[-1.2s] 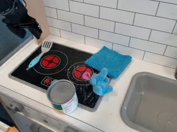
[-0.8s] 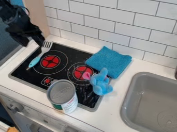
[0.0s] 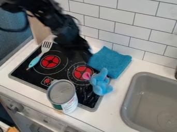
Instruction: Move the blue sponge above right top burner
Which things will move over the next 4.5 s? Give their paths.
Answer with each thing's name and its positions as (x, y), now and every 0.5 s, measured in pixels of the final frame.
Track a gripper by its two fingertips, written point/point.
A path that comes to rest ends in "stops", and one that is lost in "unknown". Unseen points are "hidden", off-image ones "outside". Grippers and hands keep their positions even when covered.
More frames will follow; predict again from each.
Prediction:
blue plush elephant: (100, 82) (100, 83) (99, 81) (98, 79) (96, 79) (87, 64) (75, 47) (67, 42) (67, 45) (68, 44)
black robot gripper: (70, 60)/(87, 62) (88, 76)/(104, 85) (95, 79)/(106, 88) (97, 78)/(104, 86) (94, 77)/(99, 83) (84, 61)/(87, 66) (70, 44)/(74, 48) (63, 41)/(67, 44) (60, 43)/(68, 45) (56, 41)/(71, 43)

